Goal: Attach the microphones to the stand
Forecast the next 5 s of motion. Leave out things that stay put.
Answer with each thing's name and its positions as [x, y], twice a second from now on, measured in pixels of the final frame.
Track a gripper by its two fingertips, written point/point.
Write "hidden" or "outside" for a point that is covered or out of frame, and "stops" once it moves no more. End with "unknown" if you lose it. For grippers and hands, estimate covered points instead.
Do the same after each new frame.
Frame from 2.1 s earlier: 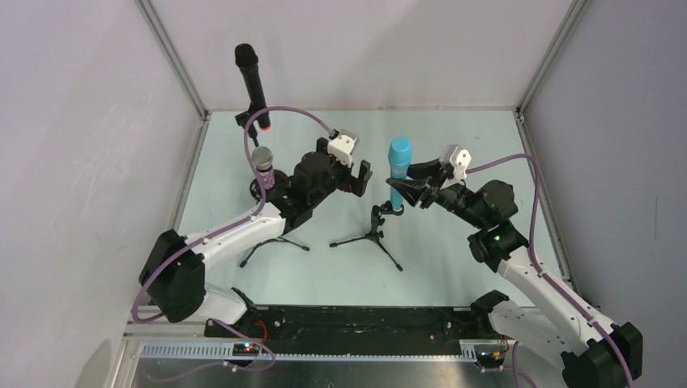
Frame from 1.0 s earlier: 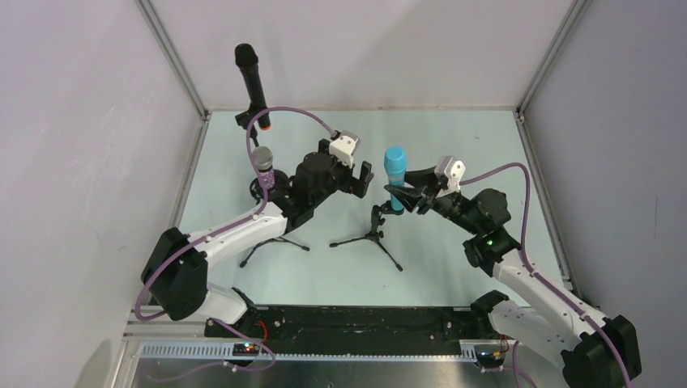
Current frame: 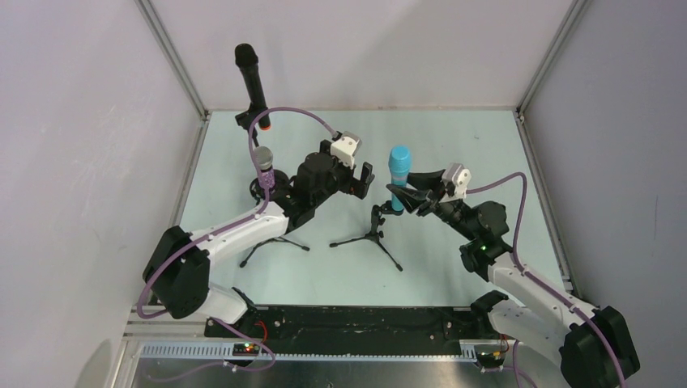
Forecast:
robot's right gripper: [389, 182]/[396, 173] [392, 182]/[400, 173] [392, 185]/[398, 175] [392, 184]/[398, 174] [391, 179]/[399, 171] [393, 184]/[401, 176] [394, 185]/[402, 176] [393, 183]/[401, 175] [393, 186]/[401, 177] [394, 184]/[402, 176] [385, 213]/[401, 196]

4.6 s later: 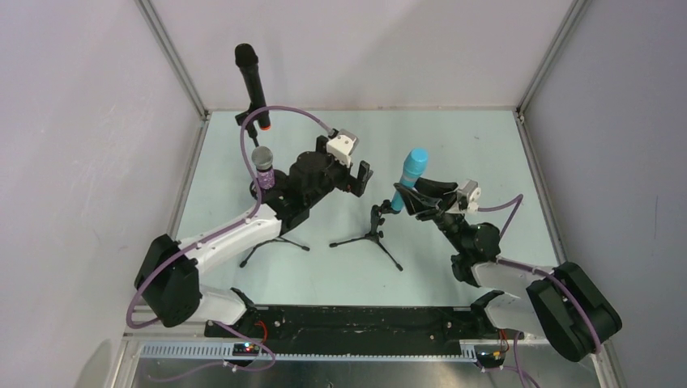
robot's left gripper: [345, 154]/[372, 171] [355, 152]/[378, 177] [373, 167]/[383, 203] [387, 194]/[390, 223] [386, 196]/[389, 219] [386, 202]/[388, 217] [378, 191]/[383, 220] [380, 199]/[382, 222] [382, 207]/[383, 219] stops
robot's right gripper: [395, 184]/[403, 176] [386, 217]/[404, 197] [392, 226]/[412, 206] [393, 231]/[413, 212] [393, 235]/[413, 215] [392, 236]/[412, 217] [391, 235]/[410, 216] [391, 237]/[410, 217] [389, 238]/[408, 219] [376, 244]/[393, 222] [366, 233]/[384, 217]

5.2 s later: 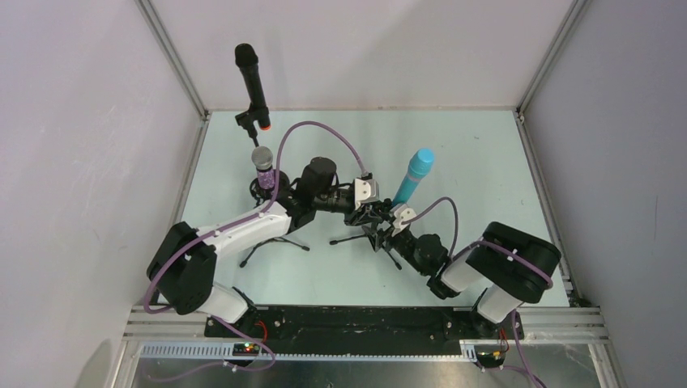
blue microphone: [412, 178] [411, 174] [403, 171] [394, 170] [386, 170] [386, 146] [388, 135] [388, 125] [393, 110] [397, 96] [397, 91]
black tripod stand with clip: [374, 234] [372, 231] [367, 231] [362, 232] [356, 233] [355, 223] [355, 219] [360, 205] [363, 195] [365, 185] [365, 182]
robot's left gripper: [382, 207]/[383, 218] [382, 205]/[383, 216] [375, 203]/[377, 215] [366, 205]/[369, 216] [358, 207]/[362, 218] [359, 179]/[365, 191] [360, 178]/[366, 190] [362, 167]/[369, 180] [368, 158]/[375, 170] [372, 140]/[379, 151] [371, 129]/[384, 147]
robot's right gripper: [362, 224]/[378, 211] [367, 217]/[368, 215] [361, 218]/[363, 216] [354, 220]/[356, 219] [348, 224]/[350, 222] [348, 224]/[350, 223] [348, 223]/[350, 221] [357, 234]/[373, 222] [364, 233]/[389, 215] [383, 228]/[409, 214] [390, 231]/[416, 218]

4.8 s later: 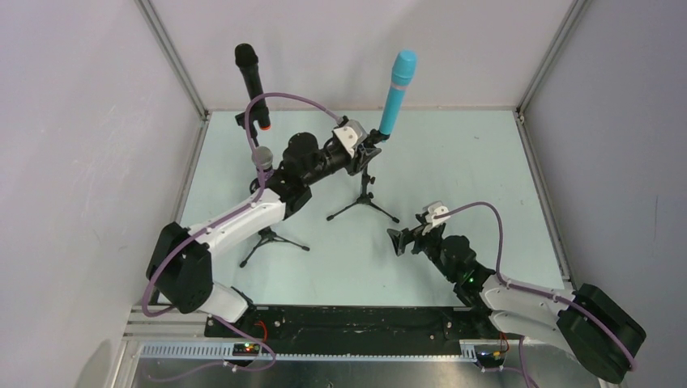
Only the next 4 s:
purple glitter microphone: [266, 179] [266, 179] [266, 179] [266, 179] [266, 179] [269, 180] [273, 182] [278, 183] [280, 185]
robot's left gripper: [374, 138]/[381, 148] [366, 116]/[388, 142] [324, 101]/[353, 123] [206, 115]/[244, 110] [172, 173]/[201, 154] [186, 221]/[210, 201] [207, 206]/[237, 195] [219, 202]/[249, 194] [214, 198]/[244, 187]
robot's right gripper: [389, 228]/[415, 215] [390, 233]/[416, 219] [392, 232]/[418, 219] [405, 213]/[431, 201] [433, 198]/[462, 194] [438, 202]/[468, 198] [441, 199]/[470, 197] [444, 206]/[473, 204] [449, 190]/[479, 190]

